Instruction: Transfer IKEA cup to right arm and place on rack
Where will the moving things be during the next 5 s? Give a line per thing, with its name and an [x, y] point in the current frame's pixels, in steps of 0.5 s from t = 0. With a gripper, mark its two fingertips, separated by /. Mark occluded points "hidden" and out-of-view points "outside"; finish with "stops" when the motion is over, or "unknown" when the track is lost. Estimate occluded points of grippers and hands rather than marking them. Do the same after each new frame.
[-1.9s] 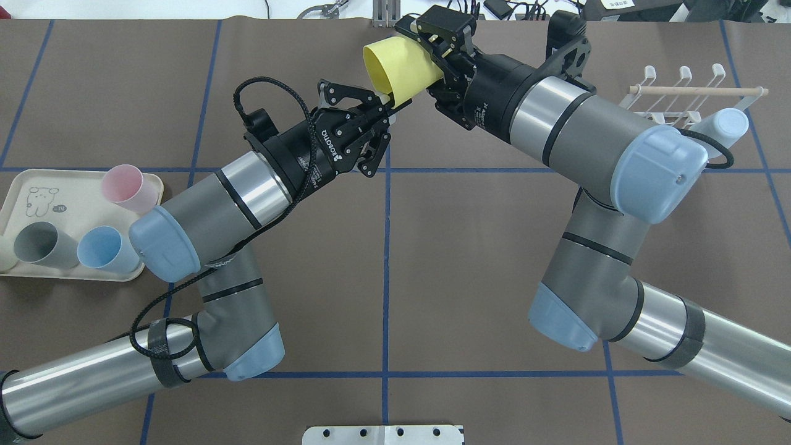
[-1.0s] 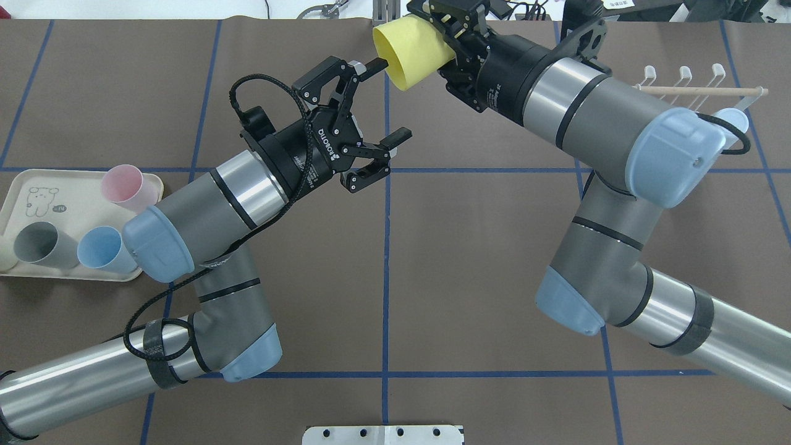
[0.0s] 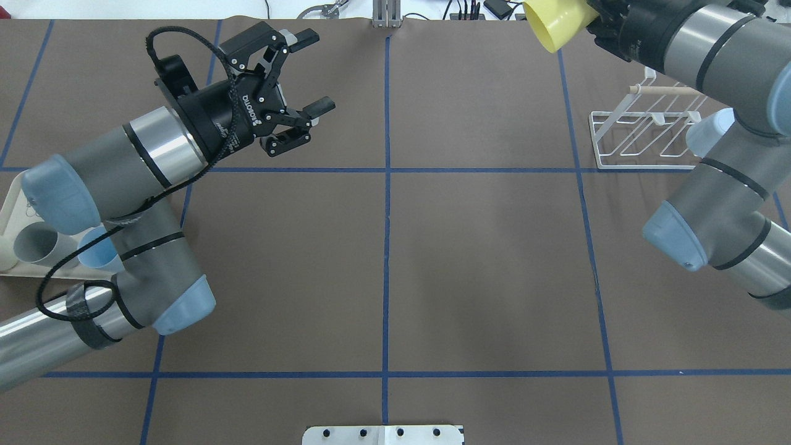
yellow cup: [560, 17] [633, 37] [699, 57] [722, 81] [710, 102] [713, 108] [706, 111] [699, 113] [701, 115] [707, 116] [709, 117]
robot's left gripper: [331, 98]/[316, 36] [256, 67]/[257, 7] [186, 68]/[205, 21] [177, 72]/[198, 27] [177, 73]/[199, 29] stops
robot's right gripper: outside/[571, 10] [612, 12]/[641, 29] [692, 36]/[732, 43] [700, 65]/[742, 69] [694, 84]/[736, 87] [696, 88]/[737, 91] [685, 90]/[726, 93] [683, 95]/[724, 98] [686, 97]/[727, 99] [692, 98]/[733, 100] [694, 99]/[735, 101]

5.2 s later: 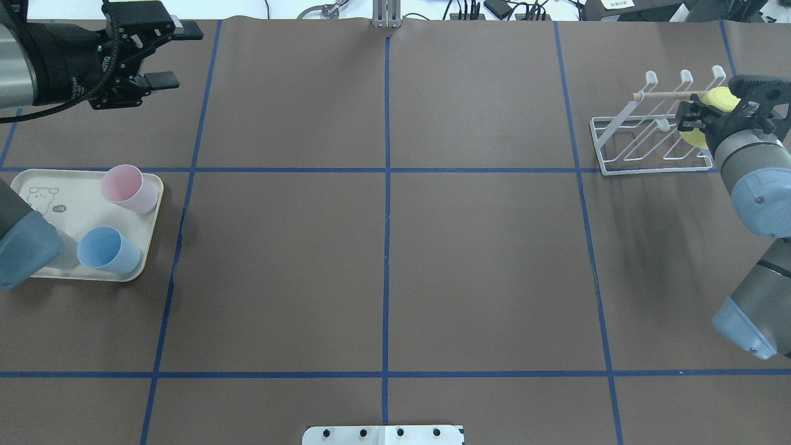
yellow cup: [709, 117] [680, 137] stops
robot's left gripper: [177, 78]/[198, 34] [177, 78]/[198, 35] [166, 85]/[190, 46] [104, 113]/[138, 95] [46, 145]/[87, 143] [39, 155]/[86, 165] [58, 149]/[102, 161] [74, 153]/[112, 163] [91, 169]/[126, 180] [97, 175]/[126, 184] [103, 180]/[125, 188]
robot's right gripper: [693, 99]/[737, 102] [689, 98]/[747, 100] [680, 91]/[738, 93] [656, 89]/[711, 91] [615, 93]/[662, 102] [562, 71]/[598, 98] [536, 55]/[563, 94] [531, 56]/[556, 95] stops

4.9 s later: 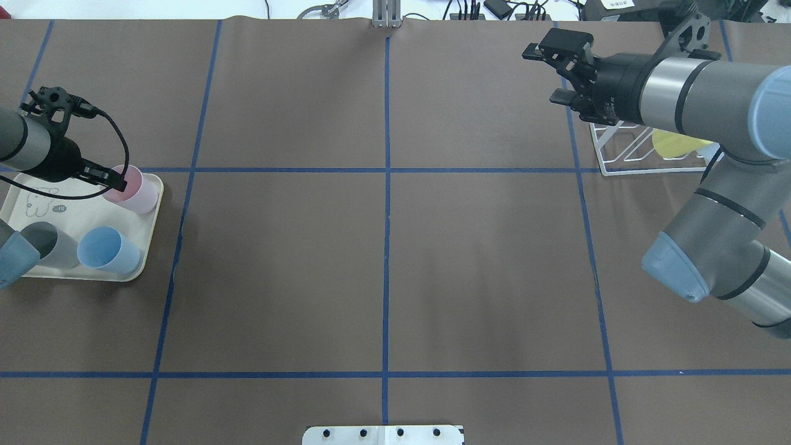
pink cup: [130, 188] [130, 188] [116, 171] [110, 129] [152, 75] [222, 55] [265, 42] [292, 44] [319, 49] [343, 60] [366, 72]
robot's left gripper: [102, 179]/[126, 187] [110, 183]/[120, 186] [105, 174]/[106, 175] [81, 129]/[82, 129] [132, 86]/[133, 85] [211, 75]/[211, 74] [269, 66]/[268, 65] [266, 67]/[265, 65] [313, 76]/[312, 75] [350, 91]/[349, 89] [366, 99]/[366, 98]
robot's right gripper: [526, 54]/[551, 94] [526, 54]/[551, 94] [525, 52]/[550, 93] [521, 48]/[546, 90] [518, 43]/[542, 85] [503, 28]/[526, 75] [452, 15]/[473, 70] [415, 20]/[431, 78] [386, 31]/[404, 87] [376, 32]/[394, 88] [375, 35]/[394, 90]

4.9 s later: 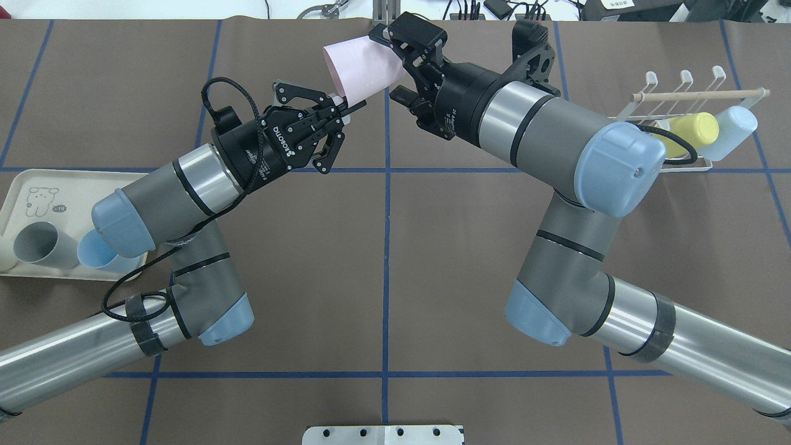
pink cup: [362, 69] [379, 76] [381, 79] [383, 75] [405, 72] [452, 70] [502, 69] [578, 69] [645, 71] [685, 91] [683, 109]
robot's left gripper: [363, 98]/[362, 96] [382, 103]/[381, 102] [385, 105]/[384, 103] [386, 123]/[374, 93] [383, 139]/[360, 81] [382, 138]/[361, 81] [383, 138]/[379, 86] [338, 122]/[349, 74] [275, 112]/[289, 67] [261, 112]/[276, 69] [259, 113]/[274, 71]
robot's right gripper: [375, 35]/[394, 90] [375, 38]/[394, 92] [375, 40]/[392, 89] [376, 40]/[389, 80] [386, 32]/[398, 73] [429, 12]/[441, 50] [495, 40]/[512, 66] [565, 50]/[590, 66] [629, 51]/[665, 62] [675, 76]/[714, 85] [663, 94]/[701, 101]

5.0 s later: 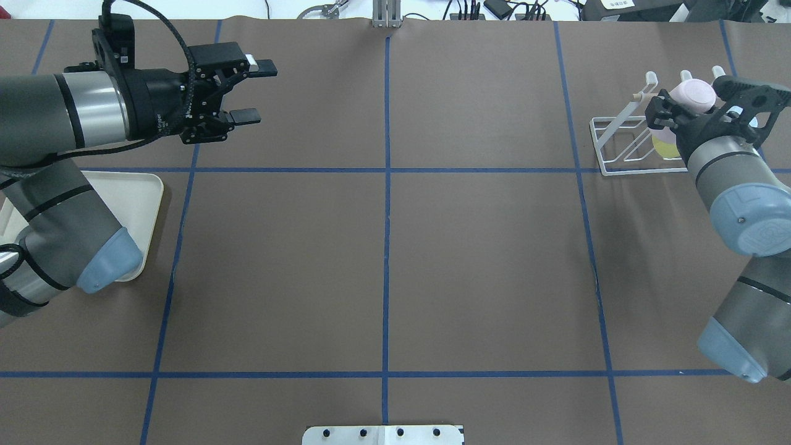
pink cup: [682, 110] [676, 118] [671, 125] [657, 134] [646, 140] stops
robot's left gripper: [259, 113]/[274, 71] [259, 114]/[273, 71] [259, 113]/[273, 70] [258, 113]/[272, 70] [253, 111]/[268, 68] [171, 100]/[192, 72] [27, 113]/[56, 108] outside outside outside outside
robot's right gripper: [661, 95]/[700, 102] [654, 107]/[692, 113] [652, 111]/[691, 117] [648, 113]/[696, 120] [641, 110]/[692, 118] [619, 110]/[669, 118] [591, 119]/[640, 128] [576, 122]/[622, 133] [569, 124]/[614, 135] [564, 123]/[609, 135] [562, 122]/[607, 135]

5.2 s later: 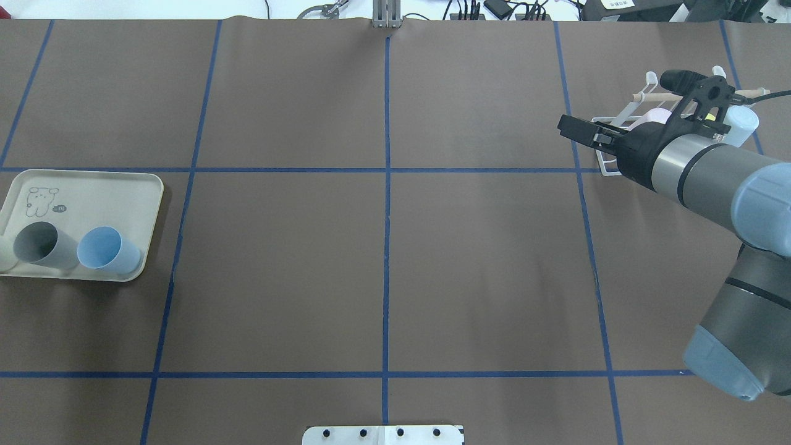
cream cup: [0, 251] [0, 251] [0, 251] [0, 251] [0, 246] [0, 229] hidden [11, 47] [89, 25] [190, 29] [271, 29]
robot's left gripper: outside outside outside outside outside outside outside outside [73, 35]/[74, 34] [190, 50]/[191, 48] [269, 44]/[269, 42]
robot's right gripper: [562, 122]/[607, 135] [562, 123]/[607, 135] [562, 123]/[606, 135] [562, 122]/[606, 135] [559, 120]/[604, 133] [558, 119]/[603, 131] [554, 117]/[598, 131] [533, 105]/[574, 125] [512, 90]/[549, 116] [484, 75]/[513, 111] [475, 62]/[491, 106]

